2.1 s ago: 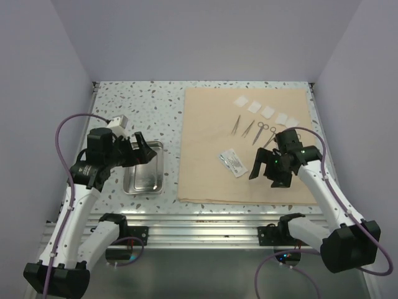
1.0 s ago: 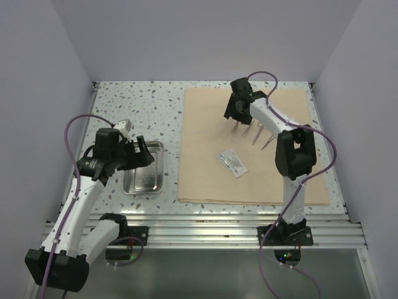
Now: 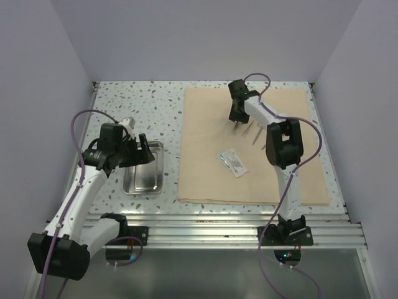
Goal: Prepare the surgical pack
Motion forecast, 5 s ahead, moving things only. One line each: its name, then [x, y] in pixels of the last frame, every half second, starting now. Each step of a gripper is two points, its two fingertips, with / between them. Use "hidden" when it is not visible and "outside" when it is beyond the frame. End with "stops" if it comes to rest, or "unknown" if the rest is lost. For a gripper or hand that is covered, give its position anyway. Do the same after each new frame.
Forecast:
slim steel tweezers: [236, 125] [227, 128] [217, 131] [199, 146] [192, 140] [190, 141] [168, 145] [155, 172] stops
slim steel tweezers: [248, 129] [248, 129] [248, 129] hidden hidden hidden hidden [248, 129] [248, 129] [248, 129] [239, 128]
robot's left gripper: [137, 161]/[154, 158] [140, 160]/[153, 158] [161, 152]/[171, 151] [179, 157]/[184, 154] [190, 154]/[192, 151] [194, 152]/[194, 152] [169, 157]/[169, 157] [149, 177]/[149, 177] [148, 177]/[150, 177] [145, 164]/[154, 163] [152, 152]/[165, 151]
robot's right gripper: [235, 121]/[242, 123] [237, 124]/[237, 124] [215, 131]/[215, 131] [196, 145]/[196, 145] [191, 138]/[191, 138] [188, 140]/[188, 140] [201, 127]/[215, 131] [234, 132]/[244, 135] [241, 126]/[252, 129] [244, 129]/[248, 130] [245, 129]/[245, 129]

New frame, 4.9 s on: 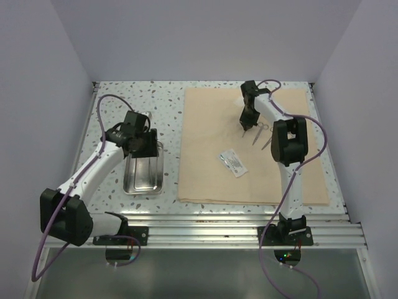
slim steel tweezers: [248, 129] [218, 126] [198, 134] [189, 138] [182, 140] [153, 168] [143, 176] stops
robot's left gripper: [146, 155]/[158, 155] [172, 150]/[183, 149] [186, 156]/[192, 154] [192, 152]/[194, 151] [193, 153]/[193, 153] [156, 174]/[156, 174] [148, 178]/[153, 177] [148, 166]/[159, 163] [150, 160]/[161, 157] [151, 156]/[162, 153] [157, 152]/[169, 149]
robot's right gripper: [246, 129]/[246, 129] [217, 129]/[217, 129] [191, 140]/[191, 140] [188, 140]/[188, 140] [188, 140]/[189, 141] [225, 128]/[238, 133] [251, 132]/[261, 135] [254, 131]/[260, 133] [255, 131]/[261, 133] [256, 132]/[260, 133] [257, 132]/[257, 133]

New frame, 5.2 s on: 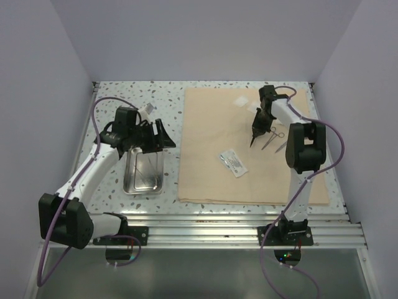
steel surgical scissors: [256, 135] [238, 138] [224, 143] [200, 145] [173, 151] [153, 165] [146, 170] stops
robot's left gripper: [163, 149]/[175, 145] [196, 153]/[207, 149] [214, 152]/[222, 149] [220, 154]/[221, 154] [170, 163]/[170, 163] [149, 171]/[149, 171] [146, 174]/[151, 173] [146, 163]/[157, 160] [160, 154]/[173, 151] [172, 154]/[185, 153] [175, 155]/[188, 155]
robot's right gripper: [255, 136]/[255, 136] [239, 139]/[240, 139] [223, 144]/[224, 144] [219, 144]/[223, 146] [253, 130]/[263, 136] [267, 136]/[276, 140] [268, 138]/[275, 142] [272, 140]/[272, 140] [270, 138]/[270, 138] [270, 129]/[277, 132] [286, 135]/[292, 137]

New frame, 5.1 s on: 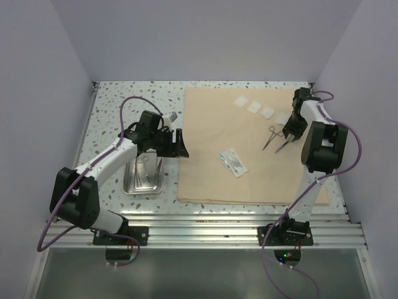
long steel surgical scissors: [289, 141] [287, 142] [279, 145] [269, 148] [237, 146] [228, 145] [195, 142] [159, 159] [153, 166] [157, 166] [157, 166]
robot's left gripper: [176, 155]/[188, 155] [177, 155]/[189, 155] [178, 155]/[190, 155] [191, 153]/[203, 152] [214, 157]/[223, 154] [223, 164]/[228, 162] [203, 159]/[204, 159] [158, 175]/[158, 175] [149, 179]/[153, 177] [147, 170]/[158, 167] [149, 165]/[159, 163]
robot's right gripper: [287, 138]/[292, 141] [284, 144]/[287, 145] [284, 147]/[285, 147] [268, 150]/[269, 150] [235, 151]/[236, 151] [226, 150]/[227, 150] [219, 140]/[232, 145] [251, 133]/[263, 139] [262, 133]/[271, 136] [267, 130]/[276, 133] [268, 131]/[274, 133]

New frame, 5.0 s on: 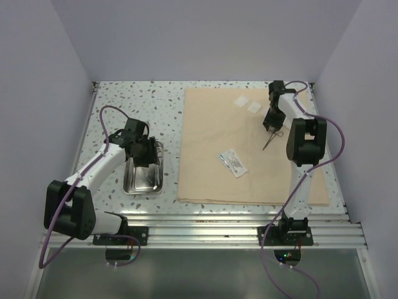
steel ring-handled clamp: [272, 138] [271, 137] [271, 138] [268, 135] [223, 139] [207, 145] [173, 156] [147, 166] [143, 172] stops
robot's left gripper: [149, 165]/[159, 163] [150, 165]/[160, 163] [155, 164]/[165, 162] [162, 156]/[174, 152] [192, 152]/[203, 149] [205, 152]/[213, 149] [185, 155]/[185, 155] [147, 165]/[148, 165] [142, 168]/[150, 166] [147, 157]/[156, 155] [149, 155]/[157, 154]
robot's right gripper: [268, 130]/[274, 132] [268, 133]/[272, 135] [271, 135]/[271, 135] [270, 131]/[270, 131] [217, 135]/[217, 135] [206, 141]/[206, 141] [203, 136]/[217, 138] [263, 115]/[274, 122] [282, 119]/[290, 127] [288, 123]/[294, 131] [290, 124]/[294, 130]

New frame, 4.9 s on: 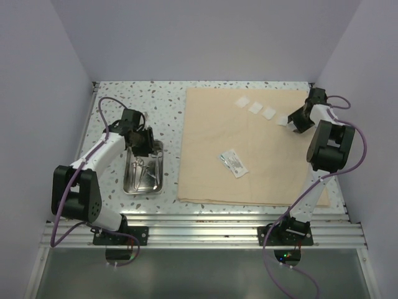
white gauze square: [292, 125] [293, 123] [298, 117] [286, 111] [283, 118] stops
robot's right gripper: [289, 123]/[295, 131] [293, 128]/[293, 128] [298, 116]/[298, 116] [286, 108]/[286, 108] [284, 113]/[284, 113] [284, 117]/[284, 117] [287, 122]/[287, 122] [284, 124]/[284, 124] [283, 124]/[285, 126] stops

